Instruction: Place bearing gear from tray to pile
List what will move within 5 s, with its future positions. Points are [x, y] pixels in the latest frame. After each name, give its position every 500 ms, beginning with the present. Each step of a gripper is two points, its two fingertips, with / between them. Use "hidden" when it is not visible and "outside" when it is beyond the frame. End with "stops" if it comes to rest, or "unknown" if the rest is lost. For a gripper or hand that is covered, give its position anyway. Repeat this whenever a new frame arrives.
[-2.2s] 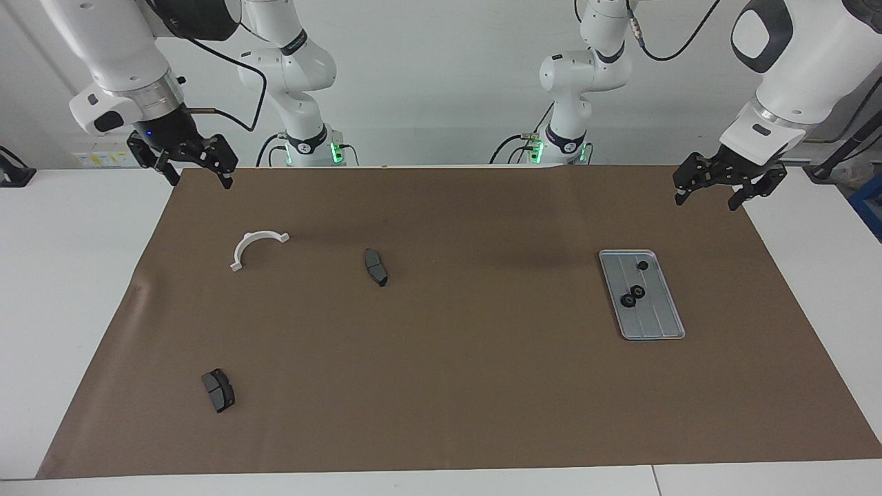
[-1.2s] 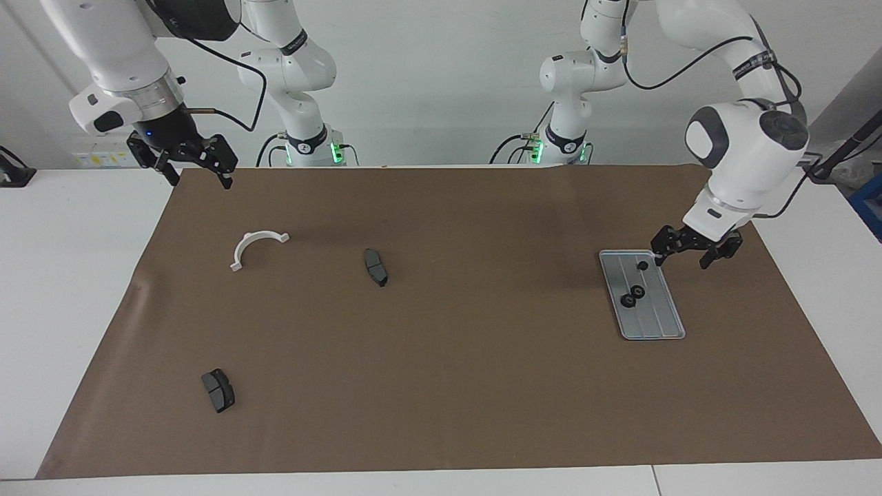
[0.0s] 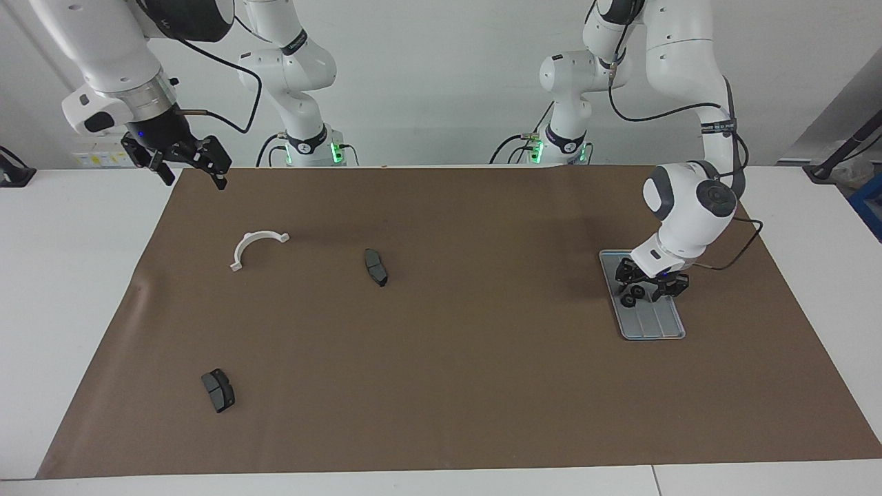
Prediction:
black bearing gear: [637, 291] [637, 291] [638, 291] [601, 296] [506, 277] [448, 269] [445, 276] stops
robot's left gripper: [623, 290]/[653, 299] [628, 292]/[646, 299] [634, 293]/[647, 297] [596, 298]/[610, 301] [496, 279]/[511, 279] [438, 271]/[454, 272] [455, 281]/[492, 280] [578, 296]/[617, 291] [627, 290]/[666, 290] [621, 299]/[653, 290] [620, 307]/[638, 292]
robot's right gripper: [172, 182]/[221, 186] [177, 182]/[226, 186] [177, 182]/[226, 186] [176, 182]/[225, 186] [177, 183]/[226, 187] [212, 223]/[260, 223] [261, 266]/[307, 262] [373, 273]/[413, 269] [419, 276]/[456, 270] [428, 279]/[462, 274] [434, 279]/[458, 275]

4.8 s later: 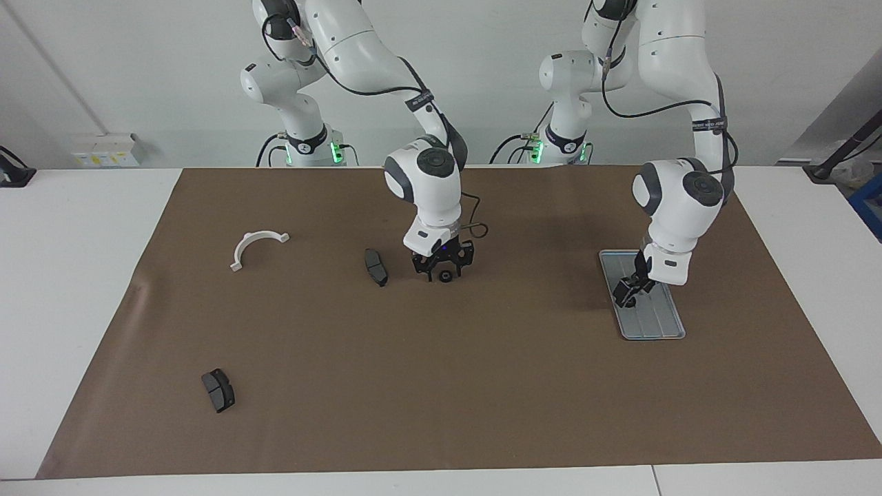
black bearing gear: [445, 276] [445, 276] [433, 278] [316, 295] [240, 313] [240, 314] [254, 317] stops
black bearing gear: [627, 300] [627, 300] [627, 300] [622, 304] [522, 292] [506, 288] [452, 277] stops
robot's left gripper: [620, 305]/[644, 291] [623, 307]/[636, 295] [625, 306]/[633, 298] [619, 310]/[628, 303] [516, 295]/[529, 292] [446, 274]/[461, 274] [450, 282]/[487, 280] [573, 291]/[605, 277] [631, 273]/[666, 266] [627, 263]/[660, 261] [628, 266]/[654, 264]
robot's right gripper: [431, 280]/[458, 276] [439, 279]/[452, 277] [427, 281]/[441, 279] [310, 296]/[326, 295] [232, 313]/[248, 312] [242, 316]/[261, 315] [234, 311]/[276, 309] [311, 281]/[354, 277] [414, 256]/[452, 252] [430, 276]/[465, 271] [431, 281]/[464, 276]

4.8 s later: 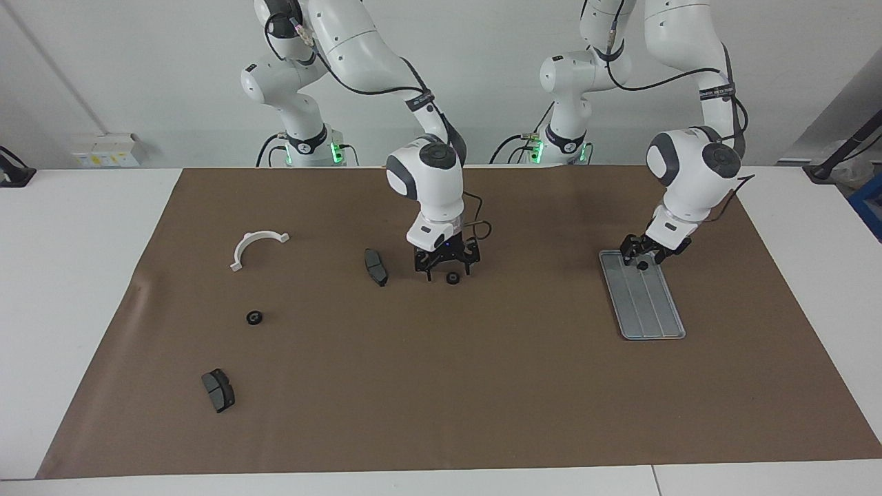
black bearing gear: [452, 277] [449, 278] [420, 281] [373, 285] [330, 291] [305, 294] stops
small black bearing gear: [642, 265] [642, 265] [642, 265] [642, 265] [642, 265] [599, 276] [530, 271] [478, 267] [460, 270] stops
robot's left gripper: [627, 264]/[657, 262] [626, 265]/[648, 264] [633, 264]/[649, 263] [637, 264]/[644, 263] [642, 269]/[650, 268] [598, 284]/[606, 282] [492, 260]/[500, 259] [448, 256]/[467, 256] [488, 281]/[524, 274] [599, 288]/[637, 280] [659, 251]/[701, 246]
robot's right gripper: [431, 280]/[466, 274] [436, 283]/[457, 280] [441, 283]/[455, 281] [394, 284]/[409, 283] [291, 296]/[306, 296] [288, 297]/[303, 296] [271, 299]/[309, 297] [259, 297]/[303, 295] [318, 288]/[360, 286] [413, 266]/[451, 261] [445, 270]/[480, 266]

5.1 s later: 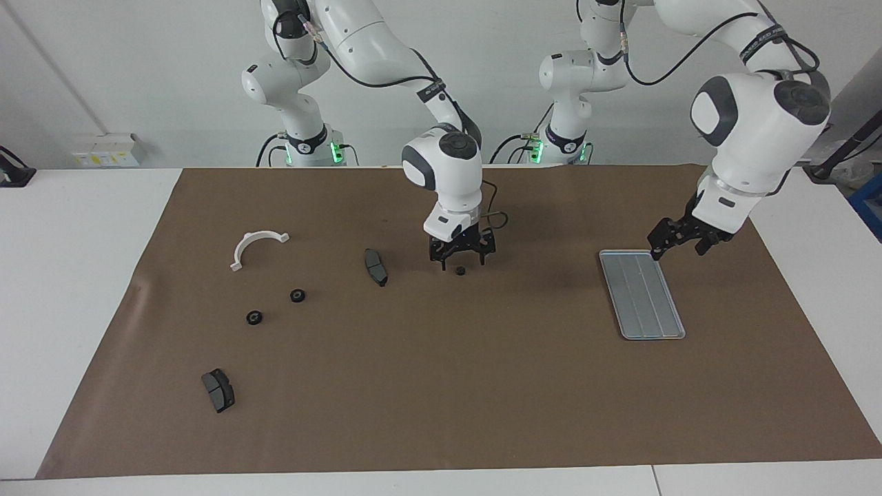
small black bearing gear: [460, 270] [460, 270] [460, 270] [455, 279] [379, 309] [288, 341] stops
robot's left gripper: [662, 237]/[705, 232] [669, 202]/[715, 198] [663, 219]/[709, 216] [662, 219]/[708, 217] [663, 220]/[710, 219] [672, 227]/[720, 226] stops
robot's right gripper: [444, 273]/[479, 268] [451, 275]/[471, 272] [454, 276]/[465, 274] [450, 283]/[460, 282] [358, 317]/[368, 318] [272, 348]/[283, 348] [281, 346]/[292, 346] [258, 332]/[300, 332] [228, 280]/[276, 281] [209, 207]/[258, 209] [193, 179]/[241, 182]

